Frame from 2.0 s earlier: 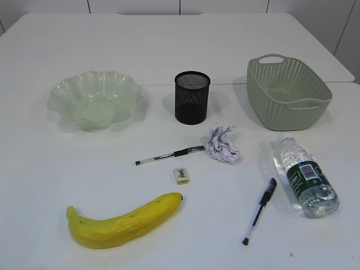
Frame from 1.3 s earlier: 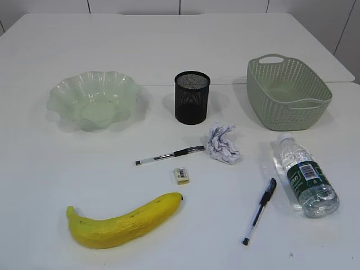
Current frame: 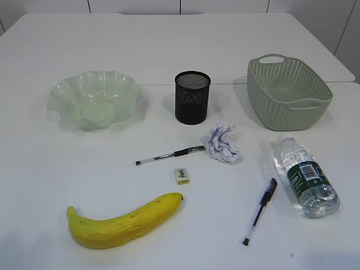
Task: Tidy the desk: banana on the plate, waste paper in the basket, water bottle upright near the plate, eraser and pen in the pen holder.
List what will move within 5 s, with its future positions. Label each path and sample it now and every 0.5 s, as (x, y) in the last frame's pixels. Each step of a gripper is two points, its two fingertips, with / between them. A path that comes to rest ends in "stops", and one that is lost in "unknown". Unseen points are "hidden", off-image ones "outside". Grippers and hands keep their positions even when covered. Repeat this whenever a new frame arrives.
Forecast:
robot's left gripper: outside outside outside outside outside (36, 155)/(42, 206) (12, 102)/(27, 137) (63, 134)/(75, 165) (70, 141)/(83, 167) (81, 146)/(96, 178) (84, 150)/(98, 182)

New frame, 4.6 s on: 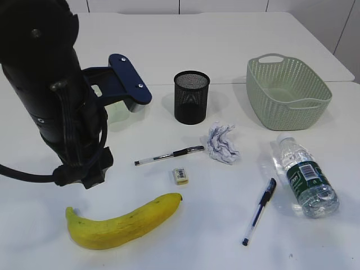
robot's left gripper: (82, 147)/(97, 179) (85, 152)/(99, 185) (88, 158)/(101, 190) (94, 166)/(107, 197) (115, 186)/(129, 217) (120, 196)/(133, 227) (126, 201)/(139, 232) (126, 209)/(139, 240) (129, 212)/(141, 242) (127, 214)/(139, 244) (127, 218)/(138, 247)

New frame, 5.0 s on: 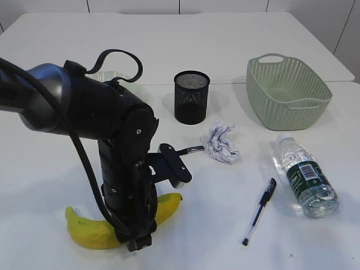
yellow banana: (123, 225) (124, 224) (138, 188) (151, 127) (133, 86) (96, 57) (89, 61) (90, 72) (90, 84) (94, 89) (100, 92)
robot's left gripper: (127, 219)/(138, 247) (129, 224)/(134, 237) (142, 196)/(146, 208) (164, 120)/(171, 131) (136, 73)/(144, 84) (100, 48)/(110, 56) (91, 25)/(103, 31) (88, 46)/(99, 49) (96, 71)/(107, 73) (101, 82)/(112, 84) (107, 84)/(118, 86)

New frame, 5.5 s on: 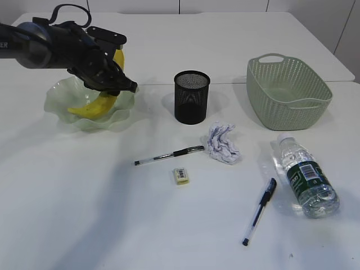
yellow banana: (105, 95) (100, 105) stops
robot's left gripper: (110, 86)/(121, 89) (110, 87)/(125, 91) (106, 72)/(122, 77) outside/(86, 4) outside outside stops
robot's right gripper: outside outside outside outside outside (354, 123)/outside (339, 113)/outside (313, 119)/(334, 118) (293, 100)/(313, 106) (249, 80)/(269, 79) (241, 114)/(260, 112)

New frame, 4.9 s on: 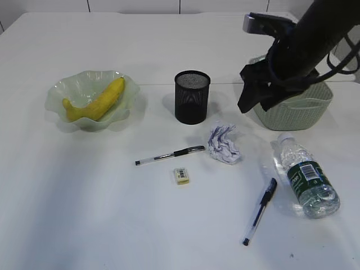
crumpled white paper: (223, 145) (223, 145) (223, 145) (223, 145) (223, 145) (222, 144) (220, 144) (220, 145) (218, 143) (216, 140) (217, 139)
robot's right gripper: (243, 108)/(261, 107) (222, 124)/(240, 121) (217, 115)/(235, 113) (218, 123)/(236, 120) (220, 127)/(238, 124) (220, 125)/(238, 121) (220, 131)/(237, 127) (221, 130)/(238, 126) (220, 133)/(237, 129) (213, 125)/(231, 123) (210, 123)/(228, 121)

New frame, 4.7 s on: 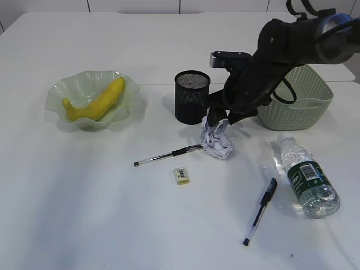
crumpled white paper: (216, 139) (217, 140) (216, 140) (215, 140) (216, 140) (217, 140) (222, 141) (224, 141) (220, 119) (219, 94) (222, 71)
robot's right gripper: (211, 123)/(229, 121) (210, 127)/(227, 126) (207, 127)/(225, 127) (205, 125)/(222, 126) (205, 124)/(221, 125) (208, 124)/(219, 124) (213, 125)/(218, 125) (218, 126)/(218, 126) (213, 100)/(213, 100) (214, 81)/(214, 81) (218, 53)/(218, 53)

